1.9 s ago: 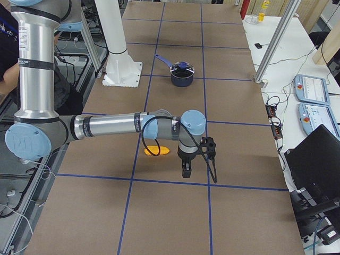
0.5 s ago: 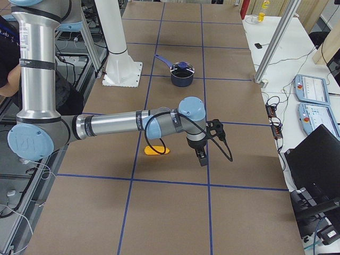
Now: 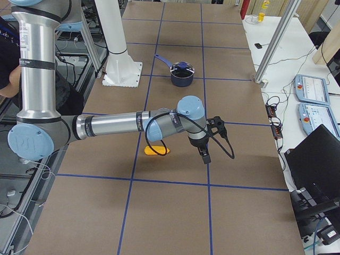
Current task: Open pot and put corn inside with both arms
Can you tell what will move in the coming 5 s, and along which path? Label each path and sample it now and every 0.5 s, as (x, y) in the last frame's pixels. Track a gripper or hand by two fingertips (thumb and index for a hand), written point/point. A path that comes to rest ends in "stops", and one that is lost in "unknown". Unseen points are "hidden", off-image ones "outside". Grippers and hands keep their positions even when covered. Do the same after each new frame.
glass pot lid with blue knob: (182, 69) (182, 69) (182, 69) (182, 69) (182, 69) (182, 69) (182, 68) (182, 68) (183, 64) (185, 48) (187, 31)
left gripper: outside outside outside (191, 46)/(191, 45) (188, 54)/(188, 52) (185, 61)/(185, 58) (182, 67)/(182, 65) (182, 66)/(182, 64) (182, 62)/(182, 61) (184, 45)/(184, 44) (187, 29)/(187, 27)
right gripper: (208, 163)/(207, 159) (207, 161)/(206, 157) (207, 158)/(206, 155) stops

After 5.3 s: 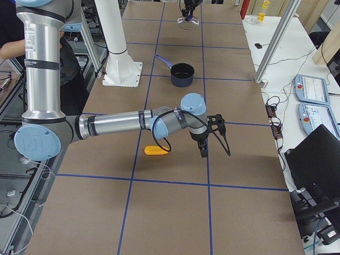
glass pot lid with blue knob: (188, 22) (187, 25) (186, 28) stops
right gripper: (205, 157)/(204, 154) (205, 157)/(204, 154) (205, 157)/(204, 153) (204, 157)/(204, 153) (203, 154)/(202, 151) (201, 149)/(200, 146) (199, 144)/(198, 141) (189, 144)/(189, 141) (173, 151)/(173, 146) (158, 156)/(158, 151) (155, 155)/(156, 150)

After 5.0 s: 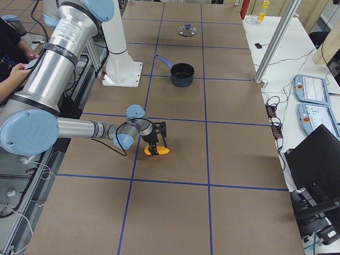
yellow corn cob: (157, 150) (161, 141) (167, 131) (180, 106) (194, 81) (193, 65) (188, 68) (181, 74) hidden hidden hidden
right gripper: (155, 155)/(156, 150) (158, 146)/(159, 141) (163, 135)/(164, 130) (177, 110)/(177, 105) (191, 84)/(191, 80) (190, 68)/(189, 64) (190, 69)/(189, 65) (190, 73)/(189, 69) (207, 88)/(207, 84) (223, 104)/(224, 101) (209, 133)/(210, 130)
human hand on the left: (26, 65)/(33, 70) (26, 64)/(36, 68) (27, 61)/(40, 64) (37, 46)/(49, 50) (48, 31)/(57, 36) outside outside outside outside outside outside
human hand on the right: (36, 57)/(40, 57) (35, 56)/(40, 56) (36, 54)/(40, 54) (44, 41)/(50, 43) (51, 28)/(61, 32) outside outside outside outside outside outside

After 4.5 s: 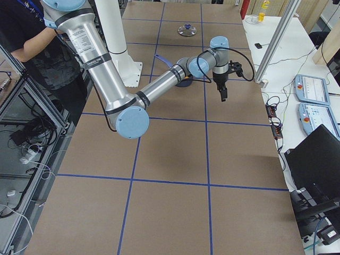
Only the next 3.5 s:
right gripper: (224, 101)/(225, 98) (210, 131)/(211, 127) (197, 160)/(198, 156) (188, 181)/(188, 177) stops

